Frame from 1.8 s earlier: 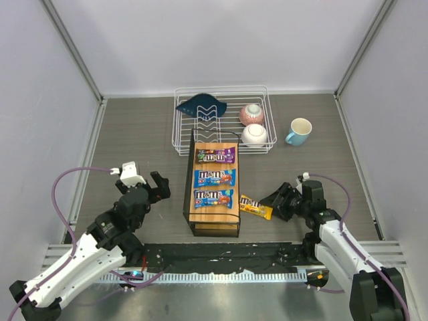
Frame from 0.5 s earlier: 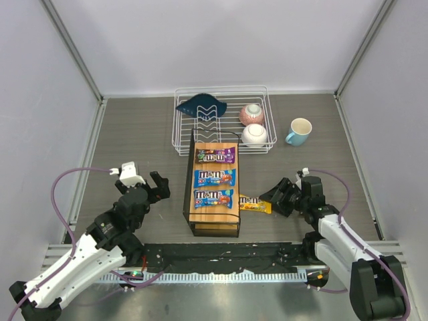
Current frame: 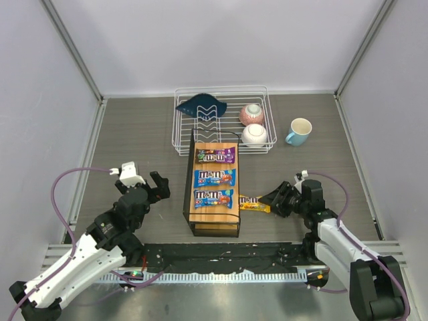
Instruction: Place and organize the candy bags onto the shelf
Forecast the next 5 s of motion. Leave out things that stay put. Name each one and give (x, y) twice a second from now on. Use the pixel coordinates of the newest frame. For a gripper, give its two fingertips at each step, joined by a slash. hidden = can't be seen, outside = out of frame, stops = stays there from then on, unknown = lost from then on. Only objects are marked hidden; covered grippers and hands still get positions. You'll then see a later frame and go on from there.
yellow M&M's candy bag: (253, 204) (253, 200) (253, 197) (253, 189) (251, 181) (241, 185) (232, 188) (225, 190) hidden hidden hidden
robot's right gripper: (259, 200)/(264, 205) (259, 196)/(261, 200) (260, 198)/(260, 198) (263, 185)/(263, 185) (259, 180)/(259, 180) (248, 183)/(248, 183) (241, 187)/(241, 187) (234, 190)/(234, 190) (228, 192)/(228, 192) (225, 193)/(225, 193) (224, 192)/(224, 193)

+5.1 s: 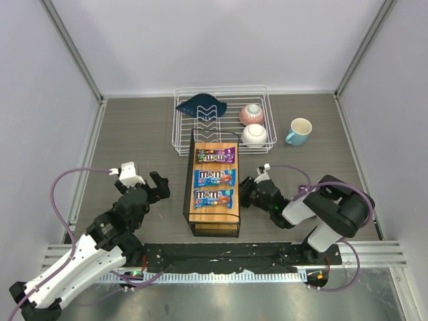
purple M&M's candy bag: (308, 201) (308, 201) (308, 201) (308, 201) (308, 201) (308, 201) (308, 201) (306, 200) (298, 195) (293, 191) (292, 188)
robot's right gripper: (223, 192)/(224, 193) (225, 191)/(229, 194) (235, 189)/(240, 193) (259, 177)/(268, 185) (300, 172)/(311, 188) (314, 183)/(323, 200) (316, 185)/(324, 202) (309, 187)/(316, 203) (298, 186)/(305, 200) (288, 186)/(294, 199) (275, 184)/(281, 194)

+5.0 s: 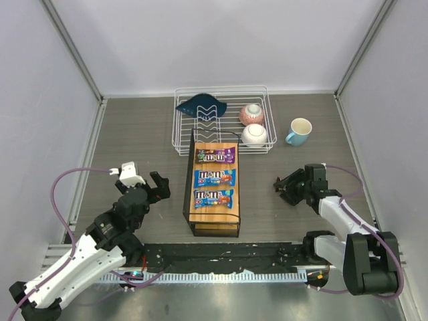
purple M&M's candy bag: (292, 188) (292, 187) (292, 187) (291, 186) (286, 183) (280, 182) (269, 174) (261, 170) (251, 171) (244, 170) (235, 169)
robot's right gripper: (275, 185)/(281, 194) (287, 174)/(295, 185) (307, 182)/(315, 194) (304, 185)/(310, 194) (299, 186)/(300, 188) (295, 185)/(295, 185) (285, 173)/(285, 173) (277, 168)/(277, 168) (264, 169)/(264, 169) (260, 167)/(260, 167) (248, 167)/(248, 167)

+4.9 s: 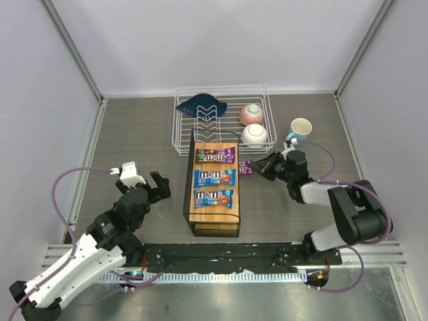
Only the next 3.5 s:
robot's right gripper: (250, 165)/(250, 165) (239, 169)/(239, 169) (233, 170)/(233, 170) (231, 170)/(231, 170) (231, 172)/(232, 173) (233, 164)/(239, 171) (265, 157)/(278, 170) (297, 149)/(315, 166)

